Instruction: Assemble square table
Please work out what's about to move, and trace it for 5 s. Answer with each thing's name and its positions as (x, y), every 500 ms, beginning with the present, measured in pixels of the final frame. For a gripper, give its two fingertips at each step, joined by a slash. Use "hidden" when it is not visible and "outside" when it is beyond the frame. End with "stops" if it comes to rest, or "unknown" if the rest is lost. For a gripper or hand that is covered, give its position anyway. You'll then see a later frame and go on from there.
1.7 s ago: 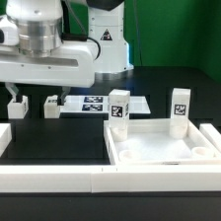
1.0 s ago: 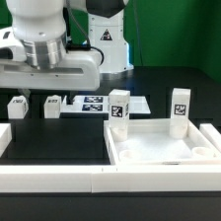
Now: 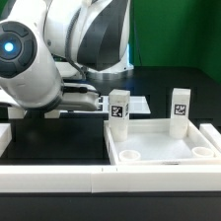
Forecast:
white table leg: (53, 107) (53, 107) (53, 107) (58, 96) (57, 92) (56, 88) (61, 88) (55, 92) (58, 94) (90, 90) (114, 88)
gripper: (37, 107)/(67, 109) (37, 109)/(67, 109) (46, 108)/(59, 109) (51, 98)/(64, 98) (49, 92)/(64, 92) (49, 86)/(65, 86) (50, 87)/(67, 88) (47, 87)/(64, 88) (51, 82)/(69, 85) (81, 81)/(99, 83) (98, 78)/(117, 80)

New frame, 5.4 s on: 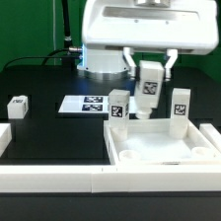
white table leg: (148, 89) (160, 96) (202, 101) (207, 107) (212, 114) (212, 121) (210, 126) (208, 128) stops
gripper: (141, 79)/(160, 80) (152, 86)/(171, 87) (193, 91)/(211, 91) (191, 96)/(210, 96) (206, 104)/outside (206, 110)/outside (203, 116)/outside (204, 120)/outside (194, 118)/outside (192, 95)/outside (190, 94)/outside

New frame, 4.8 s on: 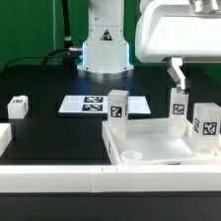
white table leg: (118, 112) (118, 112) (118, 112) (118, 112) (118, 112) (118, 112) (120, 112) (122, 111) stops
white table leg: (178, 109) (178, 109) (178, 109) (178, 109) (178, 109) (179, 109) (180, 110) (183, 110) stops
gripper: (190, 92)/outside (193, 103)/outside (187, 112)/outside (187, 114)/outside (199, 113)/(217, 112) (198, 112)/(218, 114) (200, 112)/(217, 116) (194, 110)/outside (190, 111)/outside (189, 114)/outside (191, 116)/outside

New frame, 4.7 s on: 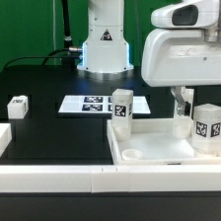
gripper: (190, 115)/outside (193, 116)/outside (200, 115)/(218, 114) (200, 113)/(219, 115) (204, 113)/(219, 117) (199, 111)/outside (193, 111)/outside (196, 113)/outside (193, 115)/outside (203, 115)/(219, 114) (202, 114)/outside

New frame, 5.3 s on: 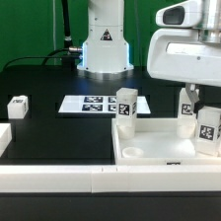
gripper: (203, 114)/outside (205, 113)/outside (197, 112)/outside (188, 113)/outside (190, 117)/outside (193, 118)/outside (200, 117)/(219, 117) (201, 116)/outside (205, 115)/outside (199, 112)/outside (196, 114)/outside

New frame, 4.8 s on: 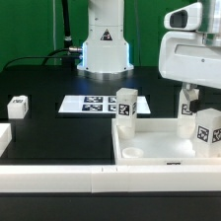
gripper: (198, 112)/outside (195, 116)/outside (193, 119)/outside (199, 119)/outside (201, 118)/(219, 119) (202, 117)/outside (206, 115)/(219, 121) (200, 113)/outside (191, 114)/outside (192, 119)/outside (199, 119)/outside

